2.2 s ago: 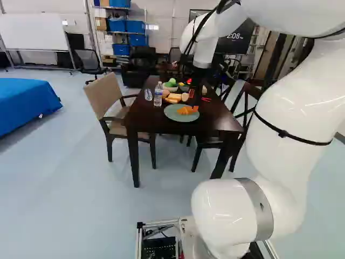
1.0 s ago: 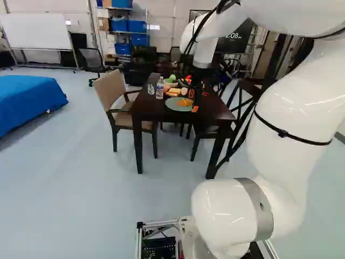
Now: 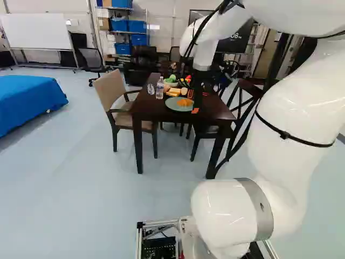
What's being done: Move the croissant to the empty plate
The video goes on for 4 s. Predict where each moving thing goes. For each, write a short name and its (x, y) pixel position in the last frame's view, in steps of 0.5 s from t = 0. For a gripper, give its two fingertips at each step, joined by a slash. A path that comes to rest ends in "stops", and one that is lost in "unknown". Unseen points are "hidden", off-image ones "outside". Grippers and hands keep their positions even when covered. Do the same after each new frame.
robot's right gripper: (190, 100)/(193, 115) (188, 101)/(194, 117) (185, 102)/(194, 120) (182, 104)/(195, 122) (180, 108)/(197, 122) (178, 111)/(198, 121) (178, 115)/(199, 120) (178, 117)/(201, 119) (178, 119)/(201, 119)

